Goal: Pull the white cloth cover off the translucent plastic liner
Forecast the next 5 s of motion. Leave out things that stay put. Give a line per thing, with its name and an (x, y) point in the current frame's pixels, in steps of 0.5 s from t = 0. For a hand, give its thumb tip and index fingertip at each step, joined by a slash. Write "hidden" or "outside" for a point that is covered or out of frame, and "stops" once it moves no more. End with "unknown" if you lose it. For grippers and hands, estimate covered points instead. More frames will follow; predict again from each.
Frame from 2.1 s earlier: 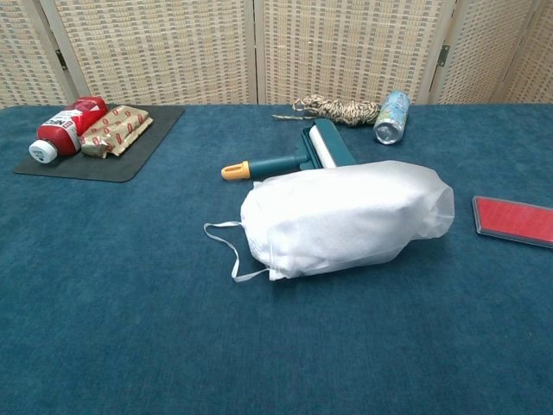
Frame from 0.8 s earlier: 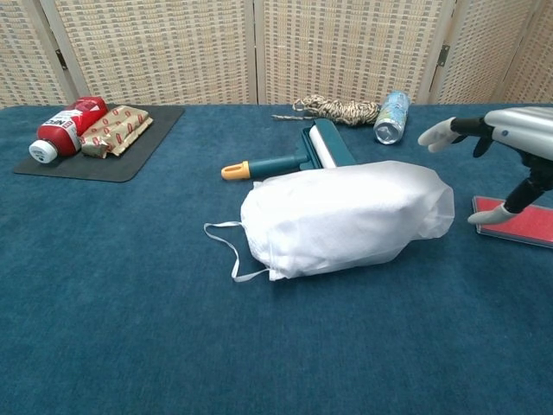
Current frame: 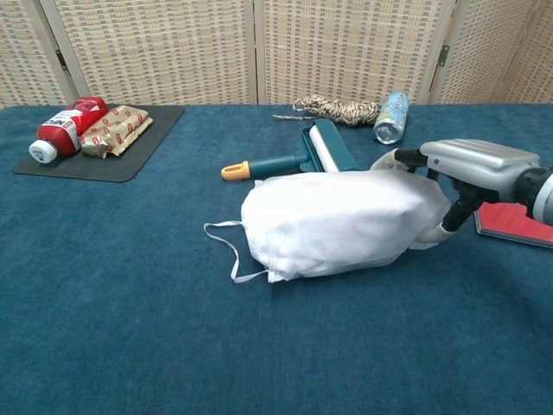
white cloth cover with drawstring: (332, 223) (330, 220) (327, 212) (328, 178) (327, 150) (326, 131) (321, 123) (309, 117) (304, 117) (306, 123) (306, 127)
translucent plastic liner bag: (342, 223) (338, 220) (336, 212) (337, 178) (336, 151) (337, 132) (332, 124) (321, 118) (314, 117) (314, 124) (313, 128)
left robot hand: outside outside outside outside (20, 192)/(51, 123) (95, 143)/(113, 87) (144, 131)/(164, 71) (184, 125)/(204, 69) (210, 132)/(221, 73) (233, 130)/(235, 76) (244, 123)/(234, 81)
right robot hand: (416, 239)/(371, 172) (406, 231)/(376, 184) (404, 217)/(376, 172) (415, 189)/(385, 137) (420, 169)/(389, 108) (423, 154)/(394, 86) (418, 148)/(390, 78) (406, 143)/(380, 73) (396, 143)/(372, 72) (391, 144)/(368, 73) (389, 145)/(365, 74)

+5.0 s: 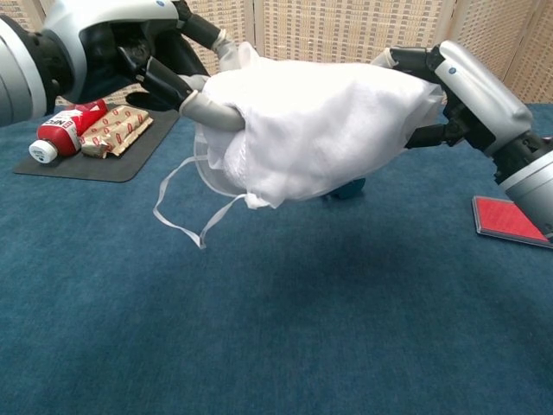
white cloth cover with drawstring: (306, 127) (307, 129) (282, 134) (241, 172) (222, 219) (216, 236) (218, 237) (217, 234) (195, 233) (160, 238) (150, 240)
translucent plastic liner bag: (313, 128) (316, 129) (319, 137) (309, 180) (294, 229) (290, 241) (289, 243) (291, 237) (331, 220) (395, 198) (424, 212)
left robot hand: (244, 123)/(234, 81) (242, 110)/(231, 79) (201, 114)/(190, 87) (155, 142)/(145, 118) (144, 179)/(135, 156) (138, 198)/(132, 174) (142, 199)/(136, 175) (140, 198)/(134, 174) (115, 195)/(108, 172) (77, 191)/(70, 168) (65, 192)/(66, 166)
right robot hand: (389, 145)/(365, 74) (394, 147)/(371, 78) (401, 154)/(375, 88) (401, 184)/(365, 103) (403, 218)/(357, 121) (411, 219)/(377, 156) (397, 241)/(364, 196) (388, 228)/(363, 203) (429, 197)/(409, 182) (499, 166)/(478, 154) (524, 182)/(500, 155)

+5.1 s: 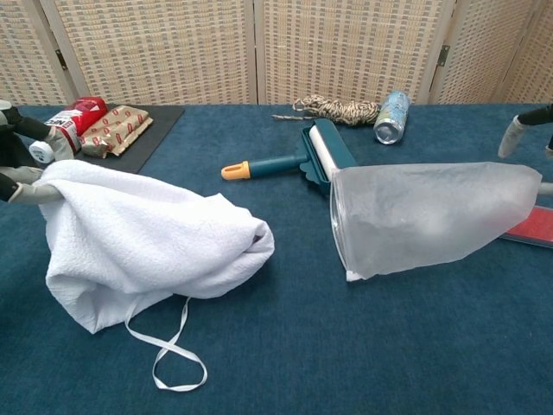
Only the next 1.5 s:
white cloth cover with drawstring: (149, 240) (151, 257) stops
left robot hand: (64, 193)/(67, 166) (50, 208)/(76, 113) outside outside
right robot hand: (527, 188)/(502, 156) (547, 188)/(499, 93) outside outside

